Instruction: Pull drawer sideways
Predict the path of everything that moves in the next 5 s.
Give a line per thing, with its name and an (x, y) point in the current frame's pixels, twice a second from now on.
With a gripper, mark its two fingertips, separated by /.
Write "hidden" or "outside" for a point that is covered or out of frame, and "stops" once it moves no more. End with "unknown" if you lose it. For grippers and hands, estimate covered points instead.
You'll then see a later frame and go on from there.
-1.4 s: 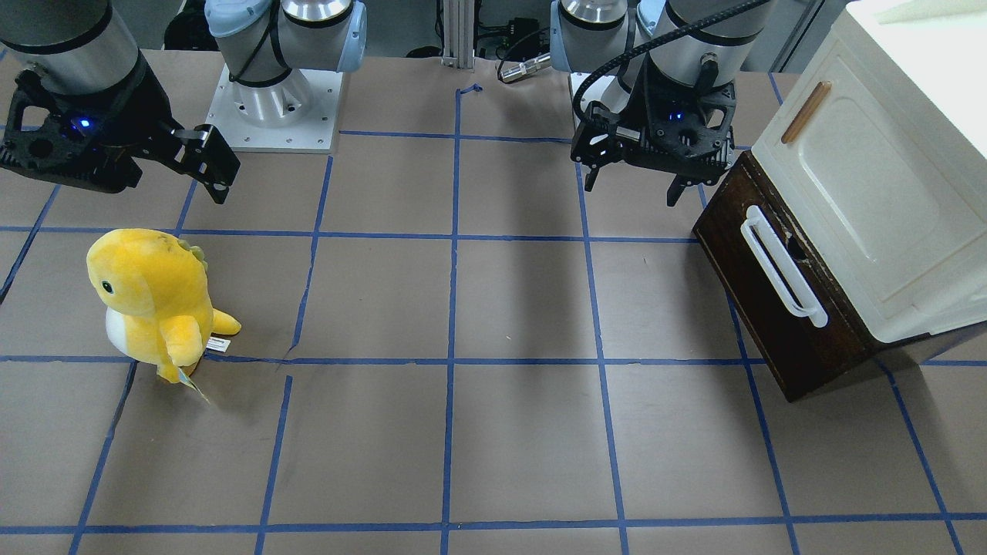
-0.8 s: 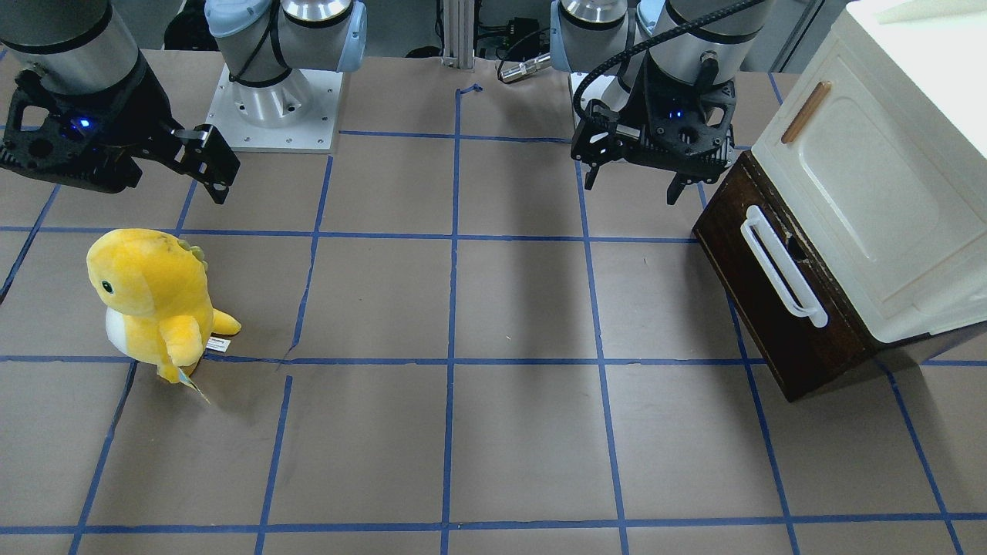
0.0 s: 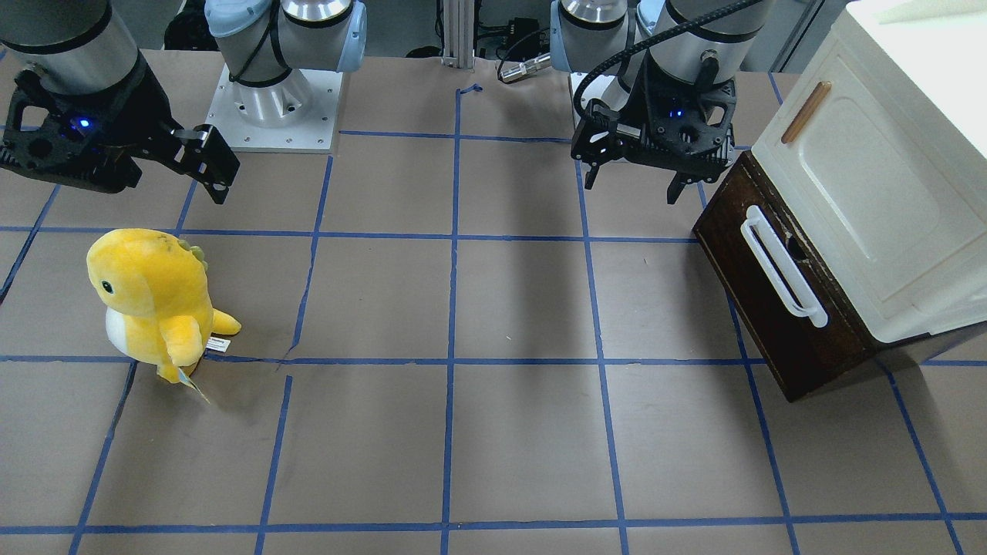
robot's left gripper: (666, 199)/(592, 187) (666, 207)/(593, 197) (684, 229)/(618, 236) (698, 244)/(640, 262) (729, 242)/(675, 265) (762, 245)/(711, 267) (781, 267)/(736, 282) (792, 274)/(749, 286) (802, 269)/(759, 279) (795, 270)/(772, 276) (789, 270)/(777, 273)

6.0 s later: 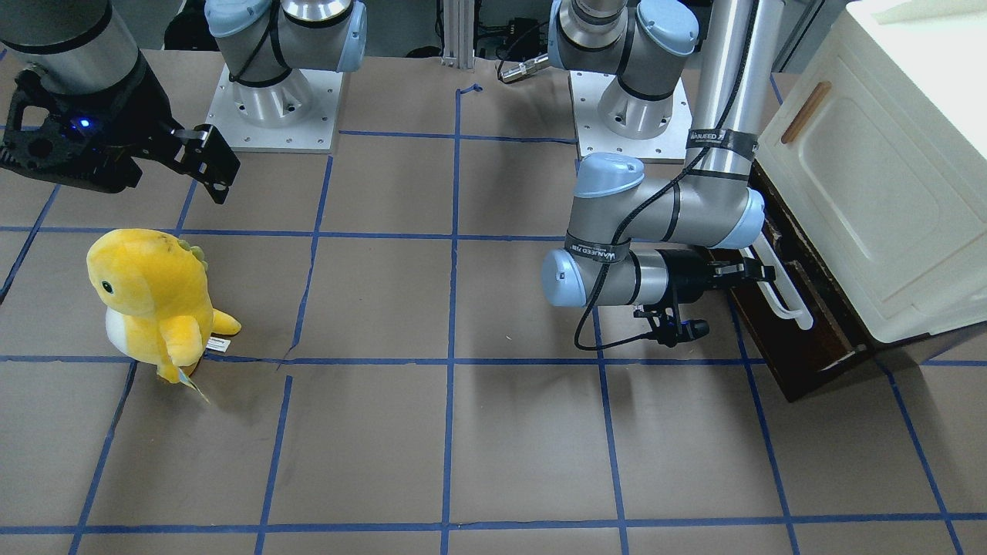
dark brown drawer with white handle: (816, 273) (812, 273) (809, 273) (807, 273) (805, 274) (799, 275) (792, 276) (790, 276) stops
robot's left gripper: (779, 272)/(768, 275) (775, 273)/(763, 276) (772, 274)/(760, 277) (771, 275)/(760, 278) (765, 280)/(754, 283) (757, 281)/(746, 284) (750, 281)/(740, 283) (748, 282)/(738, 284) (747, 282)/(736, 285) (741, 283)/(730, 286) (739, 284)/(729, 287)

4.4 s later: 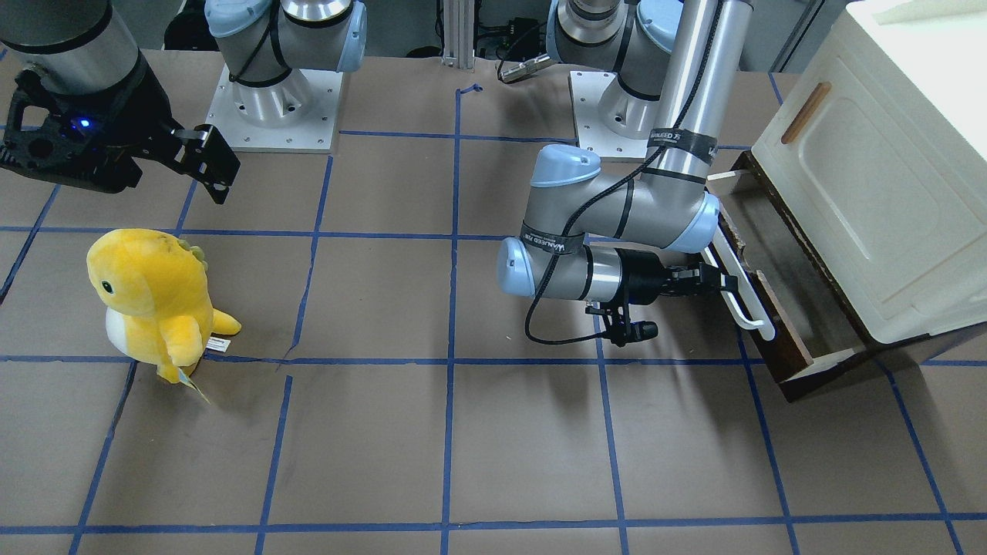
dark brown drawer with white handle: (785, 276) (782, 276) (780, 277) (777, 277) (774, 277) (770, 277) stops
robot's left gripper: (742, 283)/(732, 286) (739, 284)/(729, 287) (739, 286)/(728, 288) (734, 285)/(724, 288) (726, 287)/(716, 289) (722, 287)/(712, 290) (716, 288)/(706, 291) (721, 286)/(703, 292) (720, 262)/(673, 283) (657, 252)/(594, 273) (655, 230)/(584, 243)

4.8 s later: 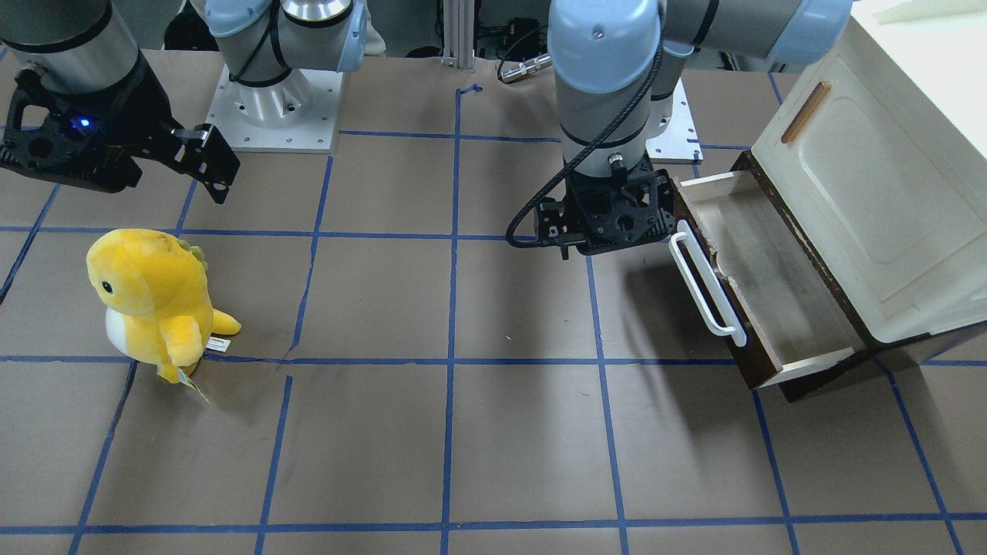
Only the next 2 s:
robot's left gripper: (642, 237)/(573, 253) (697, 209)/(623, 215) (703, 195)/(628, 198) (703, 188)/(628, 191) (703, 187)/(628, 190)

